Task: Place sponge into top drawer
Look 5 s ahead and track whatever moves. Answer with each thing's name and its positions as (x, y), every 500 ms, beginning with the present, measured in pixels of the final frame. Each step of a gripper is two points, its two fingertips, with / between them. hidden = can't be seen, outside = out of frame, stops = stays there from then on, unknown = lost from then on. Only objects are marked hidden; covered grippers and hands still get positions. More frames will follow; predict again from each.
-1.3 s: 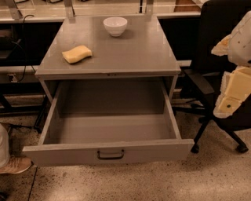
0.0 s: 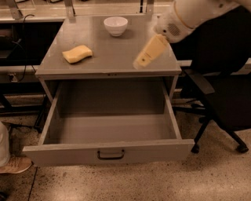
yellow sponge: (77, 54) (77, 54) (77, 54) (77, 54) (77, 54) (77, 54) (77, 54) (79, 53) (86, 47) (91, 42) (94, 48)
robot gripper: (136, 67)/(136, 62) (134, 65)/(133, 61) (118, 63)/(117, 58) (94, 62)/(95, 55) (71, 60)/(72, 52) (71, 61)/(72, 52) (71, 63)/(72, 52) (73, 61)/(74, 51) (81, 55)/(81, 45) (86, 50)/(86, 42) (89, 57)/(89, 48)

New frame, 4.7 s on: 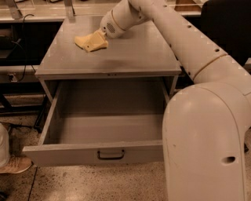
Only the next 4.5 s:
yellow sponge: (91, 42) (97, 52) (105, 62) (107, 84) (109, 106) (107, 106) (106, 106) (104, 107) (102, 106) (103, 111)
robot gripper: (86, 51)/(86, 42) (91, 61)/(91, 51) (99, 72)/(98, 62) (99, 93)/(99, 83) (100, 114)/(100, 104) (99, 114)/(99, 104) (98, 114)/(99, 104) (97, 114)/(98, 104) (94, 114)/(95, 103) (95, 118)/(96, 109)

